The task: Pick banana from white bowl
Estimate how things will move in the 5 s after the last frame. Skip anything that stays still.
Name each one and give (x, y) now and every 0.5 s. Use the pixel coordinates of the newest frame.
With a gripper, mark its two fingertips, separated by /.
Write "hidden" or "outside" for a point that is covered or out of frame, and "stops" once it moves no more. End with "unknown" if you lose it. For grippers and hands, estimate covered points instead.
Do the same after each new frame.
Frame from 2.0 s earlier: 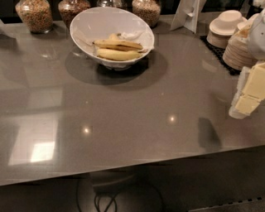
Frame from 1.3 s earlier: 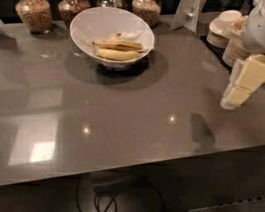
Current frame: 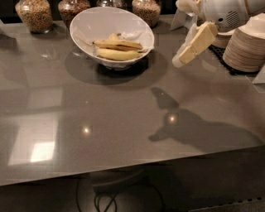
robot gripper: (177, 63)/(178, 4) (172, 61)/(174, 2) (167, 61)/(172, 2) (161, 56)/(168, 4) (157, 42)/(162, 14) (155, 32)/(155, 24) (147, 39)/(146, 27) (139, 47)/(138, 28) (135, 48)/(134, 28) stops

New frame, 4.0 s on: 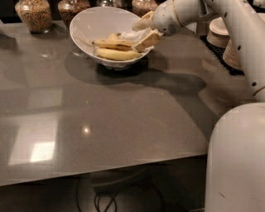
robot gripper: (135, 48)/(134, 28) (134, 49)/(133, 29) (133, 49)/(133, 29) (133, 49)/(132, 31) (134, 45)/(132, 35) (132, 50)/(131, 32) (131, 49)/(131, 34) (131, 47)/(131, 36) (131, 48)/(131, 35) (130, 49)/(129, 36) (130, 48)/(127, 40)

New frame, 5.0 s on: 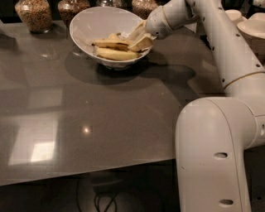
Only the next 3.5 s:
brown-spotted banana: (117, 44) (117, 44) (116, 44) (120, 40) (127, 33) (135, 28) (151, 30) (166, 38)
robot gripper: (130, 48)/(127, 40) (130, 48)/(126, 40) (130, 48)/(126, 40) (129, 42)/(129, 34) (135, 33)/(135, 23) (144, 28)/(146, 17) (159, 29)/(161, 18) (171, 37)/(174, 24)

